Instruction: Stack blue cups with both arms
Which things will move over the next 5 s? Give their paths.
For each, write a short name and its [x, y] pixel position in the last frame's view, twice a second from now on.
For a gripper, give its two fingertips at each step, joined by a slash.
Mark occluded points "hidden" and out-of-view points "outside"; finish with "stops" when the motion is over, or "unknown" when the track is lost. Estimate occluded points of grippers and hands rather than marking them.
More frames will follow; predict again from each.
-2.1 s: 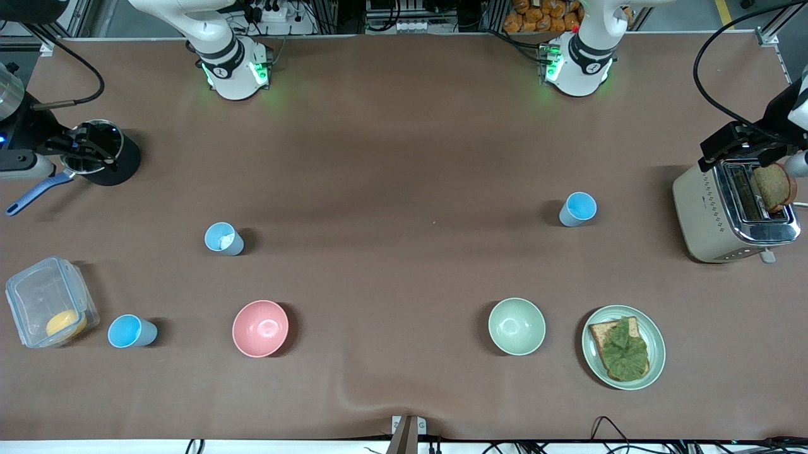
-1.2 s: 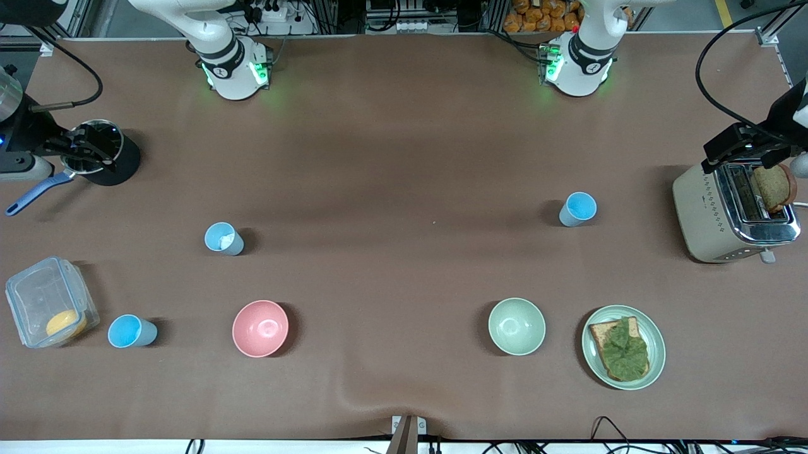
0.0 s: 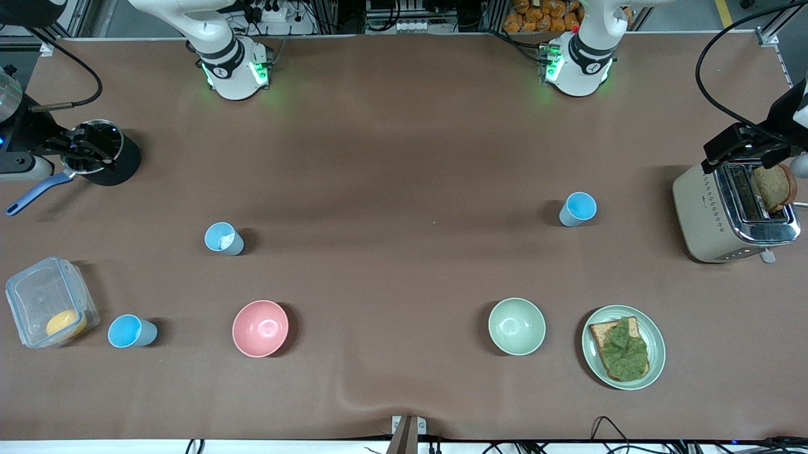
robot's right gripper: [55, 170]/[111, 167] [55, 170]/[111, 167] [50, 170]/[106, 168] [51, 169]/[107, 166] [52, 169]/[108, 166] [53, 168]/[109, 166] [75, 175]/[128, 172] [161, 224]/[202, 217] [170, 240]/[204, 230] [197, 237]/[216, 232] [209, 233]/[210, 233]

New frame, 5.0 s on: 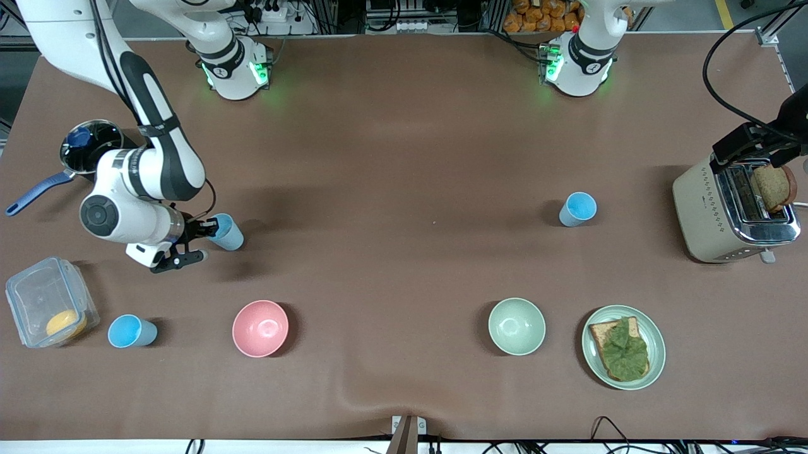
blue cup with white inside: [225, 232] [261, 229] [346, 215] [390, 208] [403, 206] stops
robot's left gripper: [715, 169]/[770, 163] [715, 169]/[770, 163] [715, 170]/[770, 163] [715, 170]/[770, 163] [713, 170]/[768, 164] [691, 182]/[742, 178] [667, 194]/[715, 191] [622, 206]/[665, 205] [566, 205]/[604, 204] [552, 201]/[587, 200] [550, 203]/[583, 201]
robot's right gripper: [209, 233]/[210, 233] [244, 229]/[245, 229] [342, 213]/[344, 213] [387, 202]/[389, 202] [388, 203]/[406, 203] [301, 205]/[339, 213] [188, 204]/[231, 208] [95, 205]/[146, 202] [49, 189]/[101, 182] [44, 167]/[99, 159] [47, 169]/[101, 161]

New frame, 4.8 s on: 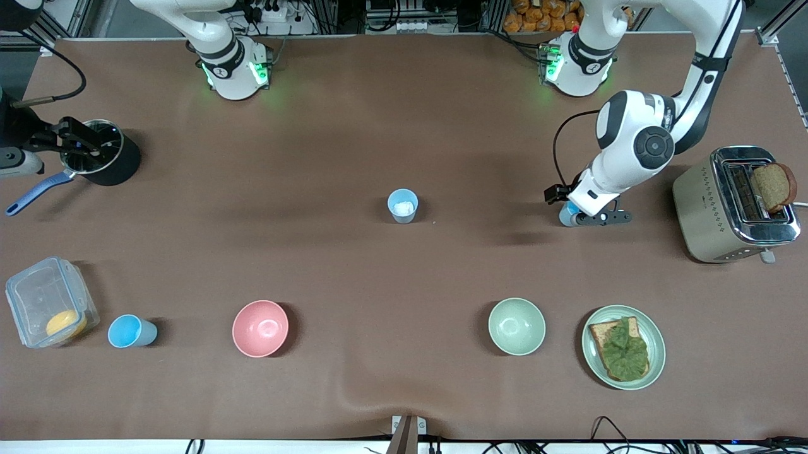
blue cup: [578, 209] [578, 209] [578, 209] [577, 214] [524, 208] [456, 182] [413, 179] [404, 193] [403, 196] stops
robot's left gripper: [551, 202]/[584, 200] [551, 206]/[577, 204] [563, 207]/[570, 207] [569, 211]/[570, 211] [510, 198]/[511, 198] [439, 169]/[440, 169] [399, 169]/[400, 169] [398, 181]/[399, 181] [390, 183]/[391, 183] stops

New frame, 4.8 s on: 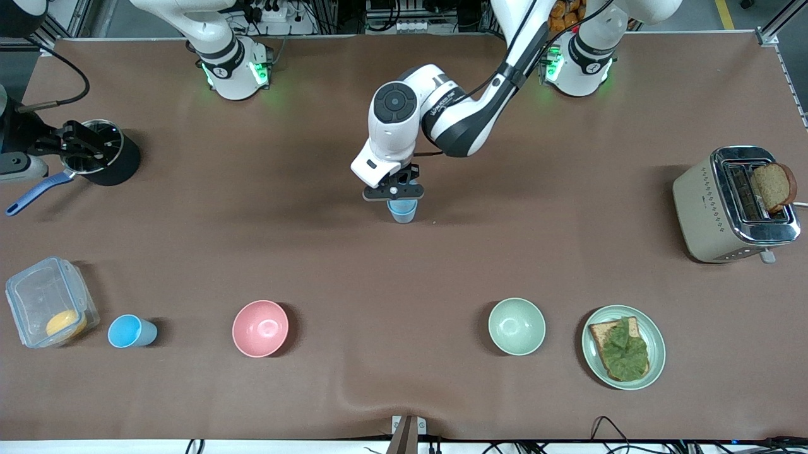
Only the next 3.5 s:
robot's left gripper: [387, 185]/[390, 185] [388, 192]/[397, 192] [417, 205]/[449, 203] [503, 195]/[547, 195] [594, 176]/[642, 178] [661, 160]/[711, 162] [673, 154]/[724, 154] [674, 154]/[725, 154]

